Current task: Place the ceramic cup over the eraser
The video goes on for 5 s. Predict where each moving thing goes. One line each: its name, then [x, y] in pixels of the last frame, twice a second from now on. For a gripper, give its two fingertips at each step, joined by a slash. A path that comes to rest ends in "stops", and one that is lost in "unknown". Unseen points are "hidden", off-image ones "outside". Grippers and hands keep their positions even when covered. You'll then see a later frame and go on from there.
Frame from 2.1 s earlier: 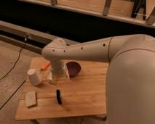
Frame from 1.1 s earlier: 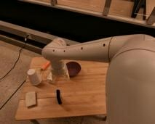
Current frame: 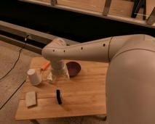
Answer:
robot's right gripper: [54, 82]/[69, 80] [54, 82]/[69, 80] [46, 76]/[60, 72] [35, 71]/[49, 66] [26, 71]/[40, 64] [23, 72]/[36, 65] [25, 74]/[38, 67] [28, 77]/[41, 70] [28, 78]/[41, 71] [28, 78]/[40, 70] [26, 79]/[38, 71]

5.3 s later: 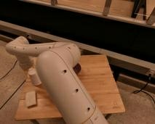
white cup: [35, 77] [36, 77] [36, 78] [38, 76] [41, 73] [46, 76] [49, 83] [54, 87] [56, 90] [57, 91] [58, 91]
robot's right gripper: [26, 80]/[38, 71] [29, 79]/[38, 73] [33, 77]/[34, 76] [36, 74]/[37, 73] [38, 71]/[39, 70] [43, 74]/[44, 73] [47, 81]/[48, 80] [51, 84]/[52, 83] [54, 86]/[55, 85] [55, 88]/[56, 87] [55, 88]/[56, 87]

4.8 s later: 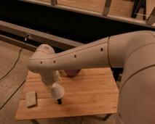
white cup: [57, 91] [58, 91] [59, 92] [59, 92] [58, 92] [59, 94] [58, 95] [58, 97] [60, 97] [59, 98] [57, 99]
robot's right gripper: [55, 88]/[56, 87] [56, 87]/[57, 87] [58, 88]/[58, 87] [56, 88]/[57, 88] [55, 89]/[56, 88] [56, 91]/[57, 90] [56, 92]/[57, 91] [55, 93]/[56, 92] [59, 94]/[60, 93] [57, 95]/[58, 94] [54, 98]/[58, 93]

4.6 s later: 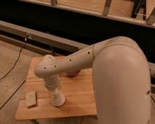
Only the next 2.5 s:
robot's right gripper: [56, 95]/[57, 94] [53, 99]/[58, 92] stops

